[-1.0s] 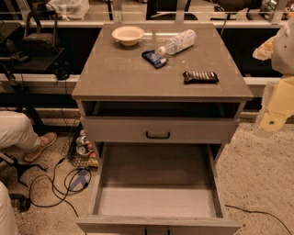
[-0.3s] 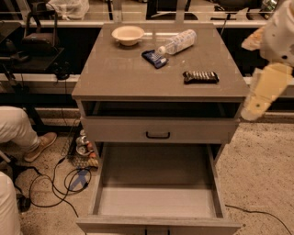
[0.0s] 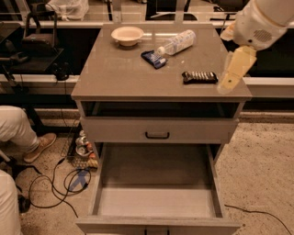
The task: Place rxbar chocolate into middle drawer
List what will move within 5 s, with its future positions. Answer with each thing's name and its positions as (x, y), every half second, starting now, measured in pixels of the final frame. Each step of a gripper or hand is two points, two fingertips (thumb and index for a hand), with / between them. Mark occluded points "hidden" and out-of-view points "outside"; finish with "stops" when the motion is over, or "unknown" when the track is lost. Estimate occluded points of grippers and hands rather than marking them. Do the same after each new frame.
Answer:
black chocolate rxbar: (201, 78) (201, 78) (201, 78) (201, 78) (201, 78) (201, 78) (201, 78) (200, 76) (198, 72) (204, 69) (206, 74)
robot gripper: (222, 92)/(221, 82) (203, 83)/(203, 73) (206, 84)/(206, 75) (209, 87)/(208, 78) (208, 89)/(207, 80) (205, 89)/(205, 80) (202, 89)/(203, 78) (201, 83)/(202, 75) (201, 76)/(201, 70) (207, 73)/(206, 68) (209, 78)/(209, 73)

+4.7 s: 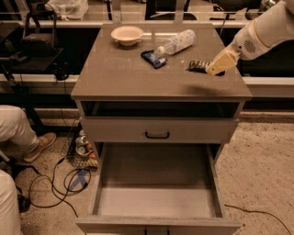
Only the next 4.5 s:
black chocolate rxbar: (206, 68) (206, 78) (207, 87) (209, 107) (204, 137) (186, 158) (169, 168) (153, 171) (153, 181) (158, 189)
robot gripper: (209, 72)/(208, 67) (209, 81)/(209, 76) (210, 91)/(210, 85) (211, 112)/(210, 106) (208, 140)/(207, 135) (190, 161)/(189, 156) (173, 171)/(172, 166) (156, 174)/(156, 170) (148, 176)/(148, 171) (145, 175)/(145, 171)
human hand: outside outside outside outside outside (0, 112)/(6, 115) (1, 113)/(10, 114) (1, 116)/(16, 114) (0, 118)/(13, 117) (0, 120)/(8, 121)

